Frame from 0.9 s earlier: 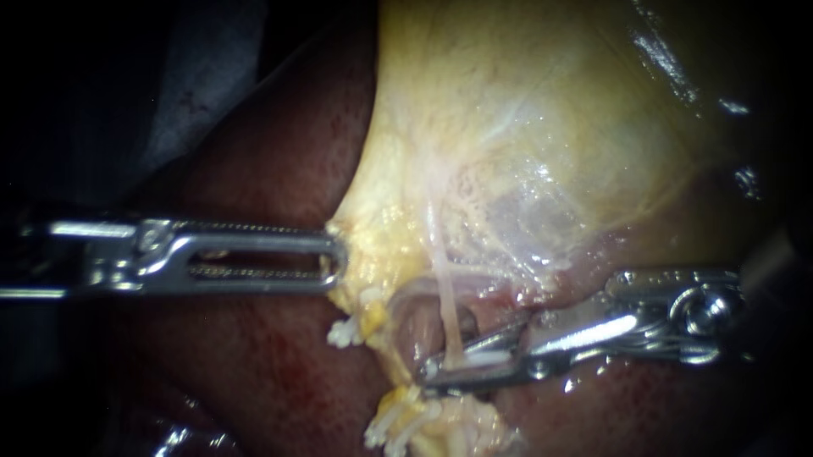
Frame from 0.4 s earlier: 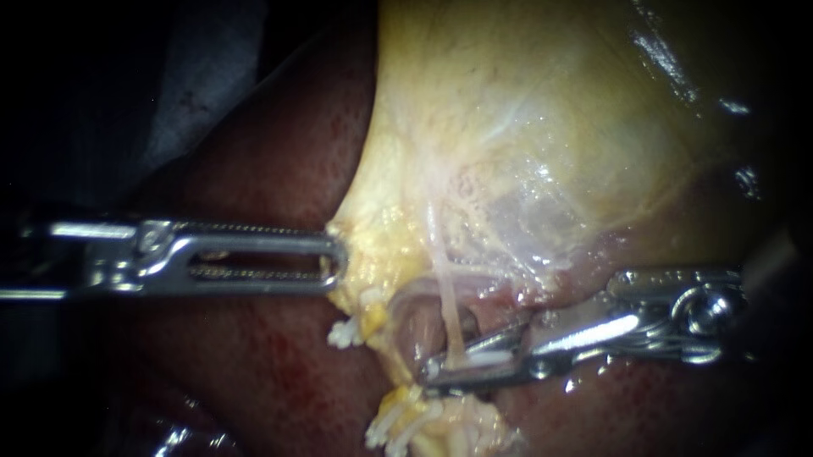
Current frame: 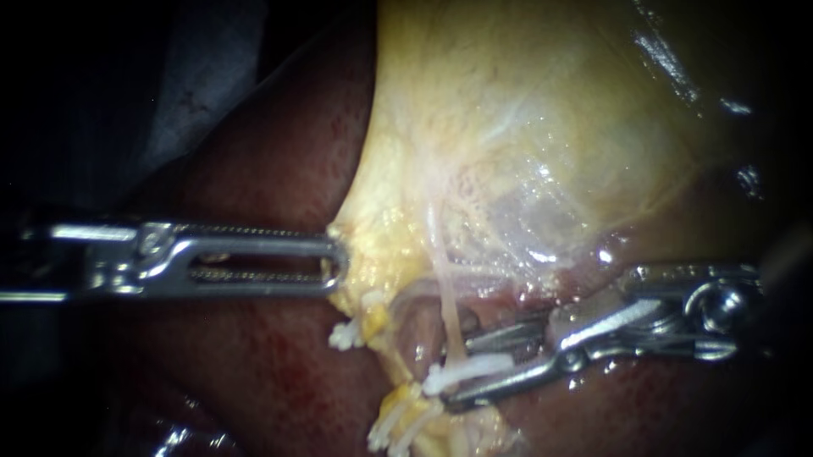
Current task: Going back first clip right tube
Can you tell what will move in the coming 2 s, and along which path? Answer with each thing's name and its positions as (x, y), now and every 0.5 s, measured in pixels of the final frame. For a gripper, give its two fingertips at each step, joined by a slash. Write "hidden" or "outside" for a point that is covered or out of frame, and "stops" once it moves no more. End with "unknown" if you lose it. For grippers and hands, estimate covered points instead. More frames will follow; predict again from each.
yellowish gallbladder: (528, 143) (528, 143) (528, 143) (530, 144) (548, 145)
left gripper: (347, 267)/(340, 258) (347, 267)/(340, 258) (348, 268)/(341, 259) (350, 271)/(344, 262) (395, 269)/(389, 260)
right gripper: (452, 350)/(448, 404) (471, 339)/(470, 399) (528, 264)/(539, 339) (581, 212)/(600, 297) (601, 199)/(622, 285)

